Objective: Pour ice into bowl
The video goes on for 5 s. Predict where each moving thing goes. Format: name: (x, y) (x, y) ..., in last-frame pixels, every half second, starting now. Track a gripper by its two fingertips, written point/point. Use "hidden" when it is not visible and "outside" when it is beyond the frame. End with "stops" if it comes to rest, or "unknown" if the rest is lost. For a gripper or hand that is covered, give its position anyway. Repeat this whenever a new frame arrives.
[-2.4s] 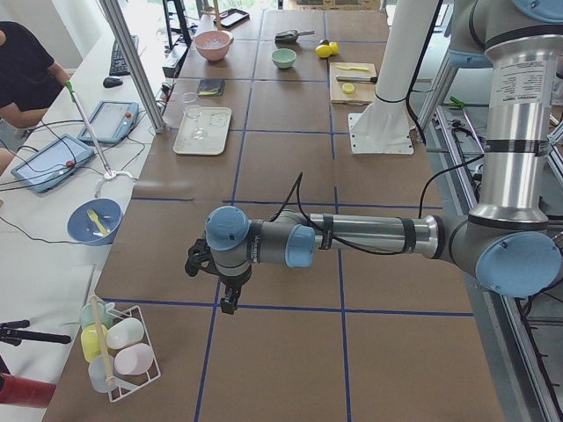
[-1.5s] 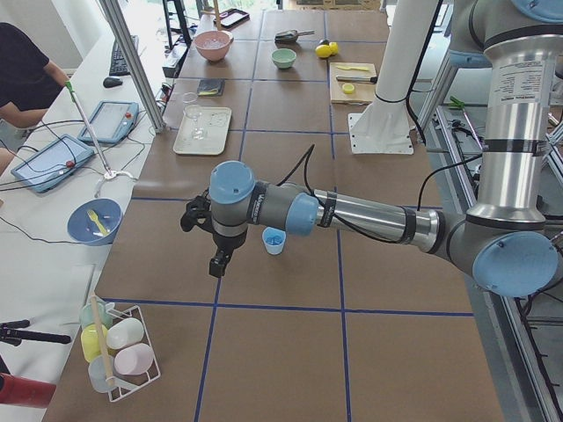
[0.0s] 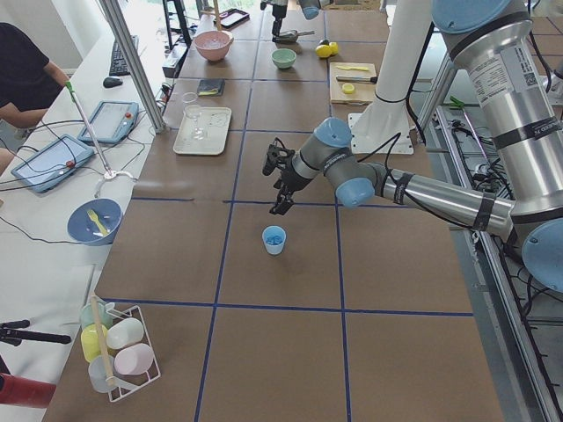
green bowl: (283, 58) (283, 58) (283, 58) (281, 58) (278, 59) (276, 63) (277, 78) (280, 90) (284, 99) (288, 105) (289, 110)
robot's left gripper: (272, 213)/(276, 190) (281, 218)/(282, 194) (286, 217)/(286, 193) (290, 217)/(289, 193) (301, 227)/(299, 205) (298, 246)/(297, 224) (290, 248)/(289, 227) (287, 255)/(286, 233) (284, 257)/(282, 236) (276, 257)/(275, 236) (271, 257)/(270, 236)
robot's right gripper: (275, 43)/(278, 38) (283, 52)/(285, 47) (286, 56)/(288, 52) (287, 55)/(287, 55) (285, 53)/(285, 53) (281, 61)/(282, 60) (282, 75)/(282, 75) (284, 86)/(284, 85) (289, 95)/(290, 94) (293, 101)/(293, 101) (295, 103)/(295, 102)

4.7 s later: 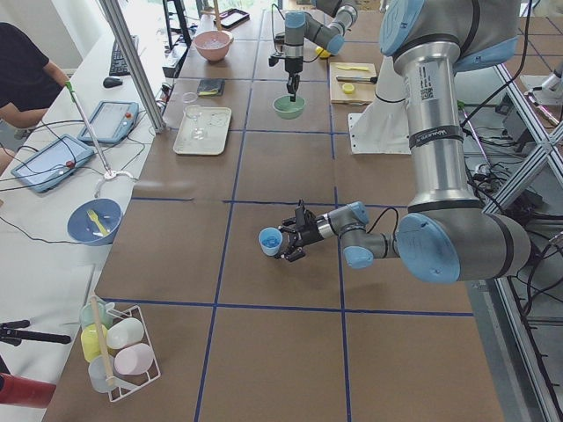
light blue cup: (270, 241) (266, 240) (261, 239) (255, 226) (249, 208) (247, 192) (254, 178) (262, 164) (269, 153) stops
green bowl: (289, 107) (289, 112) (289, 117) (287, 129) (283, 143) (281, 153) stops
robot's left gripper: (274, 256)/(273, 235) (267, 254)/(267, 233) (258, 250)/(259, 231) (243, 229)/(246, 214) (236, 209)/(241, 195) (236, 202)/(242, 188) (242, 195)/(247, 183) (255, 169)/(260, 159) (263, 152)/(268, 144) (263, 149)/(266, 150) (264, 144)/(267, 152)
robot's right gripper: (294, 102)/(294, 101) (295, 104)/(295, 104) (295, 111)/(295, 110) (293, 117)/(293, 117) (285, 138)/(285, 137) (285, 146)/(286, 145) (277, 125)/(282, 119) (276, 103)/(280, 97) (274, 96)/(279, 90) stops

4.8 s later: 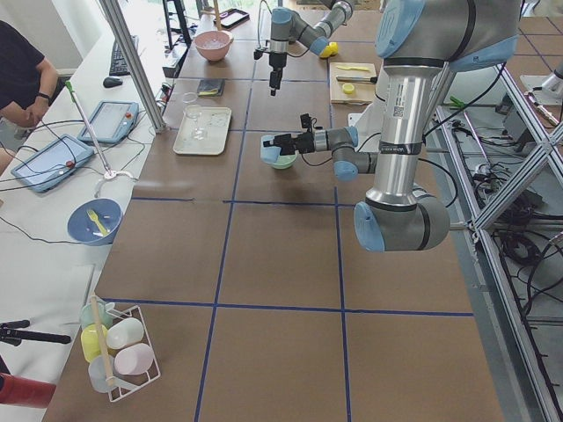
light blue cup: (271, 149) (272, 149) (273, 148) (273, 144) (274, 140) (274, 136) (278, 133) (283, 131) (278, 145) (272, 160) (266, 175)
robot's left gripper: (263, 145)/(267, 152) (264, 141)/(266, 154) (265, 139)/(267, 154) (266, 138)/(267, 154) (266, 137)/(268, 153) (267, 126)/(269, 142) (270, 119)/(275, 133) (274, 127)/(282, 135) (275, 143)/(284, 143) (267, 167)/(275, 159) (259, 183)/(265, 171)
robot's right gripper: (274, 96)/(278, 90) (274, 96)/(278, 90) (274, 96)/(278, 90) (274, 96)/(278, 90) (274, 96)/(278, 90) (274, 96)/(278, 90) (274, 96)/(278, 91) (274, 97)/(278, 91) (277, 100)/(281, 94) (281, 114)/(286, 107) (276, 131)/(281, 123)

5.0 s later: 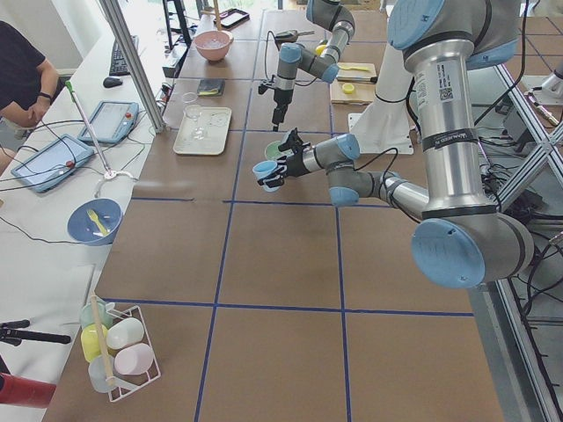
light blue cup: (267, 175) (264, 187) (262, 200) (261, 211) (263, 221) (264, 230) (266, 238) (268, 238) stops
green bowl: (281, 154) (281, 154) (281, 154) (280, 150) (276, 136) (272, 121) (269, 107) (268, 99) (268, 92) (272, 89) (276, 86)
robot's left gripper: (259, 182)/(265, 170) (255, 198)/(261, 184) (253, 203)/(259, 189) (254, 224)/(259, 208) (251, 234)/(255, 217) (256, 245)/(257, 227) (260, 247)/(262, 230) (261, 246)/(262, 230) (263, 250)/(264, 227) (263, 247)/(266, 225) (264, 231)/(268, 209)
robot's right gripper: (276, 131)/(282, 123) (278, 142)/(283, 133) (283, 150)/(288, 141) (285, 149)/(286, 146) (281, 143)/(281, 143) (276, 125)/(276, 125) (274, 102)/(274, 101) (273, 92)/(273, 92) (274, 87)/(274, 87) (274, 87)/(275, 87) (280, 81)/(280, 81)

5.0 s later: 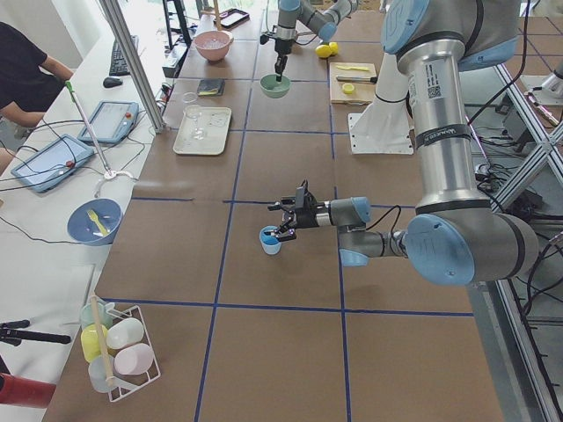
green bowl: (275, 86) (281, 75) (286, 64) (287, 58) stops
robot's left gripper: (264, 232)/(268, 209) (252, 219)/(260, 199) (232, 217)/(244, 200) (222, 223)/(237, 207) (222, 230)/(238, 213) (210, 246)/(228, 230) (219, 268)/(238, 248) (236, 288)/(252, 263) (254, 295)/(266, 266) stops
robot's right gripper: (279, 82)/(280, 81) (288, 70)/(288, 70) (292, 57)/(292, 57) (289, 52)/(289, 51) (286, 49)/(286, 49) (282, 41)/(281, 34) (283, 22)/(281, 14) (289, 5)/outside (290, 1)/outside stops

